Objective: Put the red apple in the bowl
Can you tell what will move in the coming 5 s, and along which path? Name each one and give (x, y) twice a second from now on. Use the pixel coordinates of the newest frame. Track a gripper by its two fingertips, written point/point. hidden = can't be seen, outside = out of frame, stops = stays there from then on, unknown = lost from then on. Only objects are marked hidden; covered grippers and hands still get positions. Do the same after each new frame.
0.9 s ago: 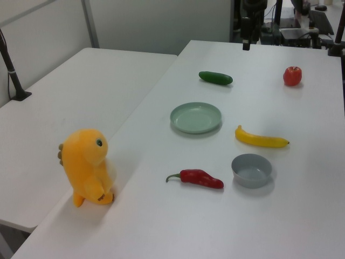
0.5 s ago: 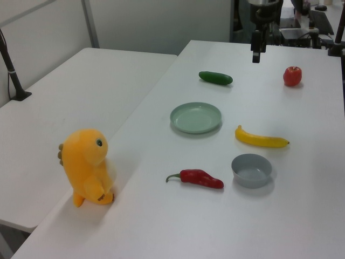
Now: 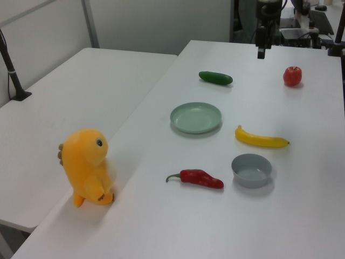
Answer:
red apple: (292, 76) (292, 76) (292, 76) (292, 76) (294, 76) (286, 72) (266, 74) (248, 90) (247, 118) (254, 141) (256, 164)
gripper: (267, 51)/(261, 60) (281, 46)/(271, 56) (300, 44)/(290, 54) (298, 61)/(289, 72) (299, 70)/(292, 81) (296, 70)/(290, 79) (270, 70)/(263, 80) (254, 87)/(247, 97) (252, 113)/(248, 126) (259, 136)/(257, 152) (261, 154)/(259, 173)

